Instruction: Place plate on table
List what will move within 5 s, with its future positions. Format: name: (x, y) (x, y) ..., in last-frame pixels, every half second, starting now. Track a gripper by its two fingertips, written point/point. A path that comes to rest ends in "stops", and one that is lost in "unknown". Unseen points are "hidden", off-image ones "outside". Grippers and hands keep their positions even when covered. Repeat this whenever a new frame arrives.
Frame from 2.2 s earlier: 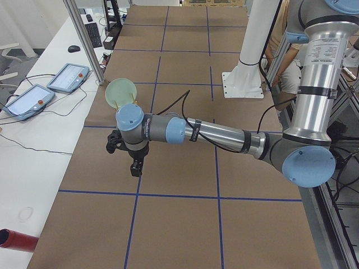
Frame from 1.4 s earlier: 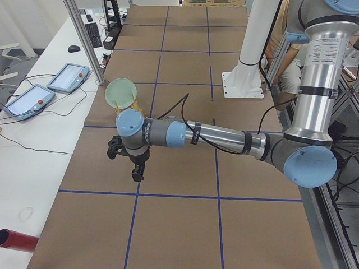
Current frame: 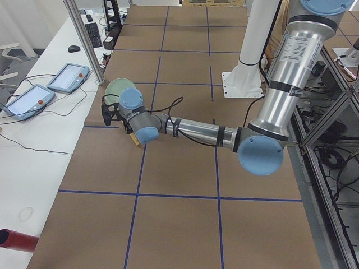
pale green plate: (121, 93) (121, 93) (121, 93) (121, 93) (121, 93) (120, 78) (127, 69) (154, 79) (181, 89) (189, 95) (192, 99)
black robot gripper: (104, 123)/(108, 125) (108, 110)/(112, 111) (113, 97)/(115, 97) (112, 92)/(114, 93) (110, 90)/(112, 91) (112, 76)/(115, 76) (121, 67)/(124, 67) (146, 75)/(149, 74) (172, 83)/(174, 82) (172, 84)/(176, 85) (168, 84)/(174, 87)

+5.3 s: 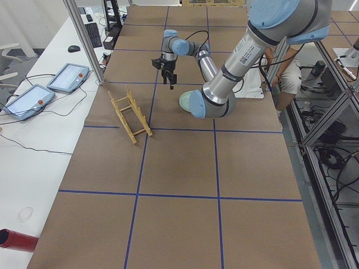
black robot gripper: (165, 84)/(172, 89) (142, 88)/(144, 84) (140, 124)/(142, 121) (140, 163)/(143, 161) (140, 194)/(143, 194) (142, 193)/(145, 193) (144, 192)/(148, 192) (145, 193)/(149, 193) (145, 195)/(149, 195) stops

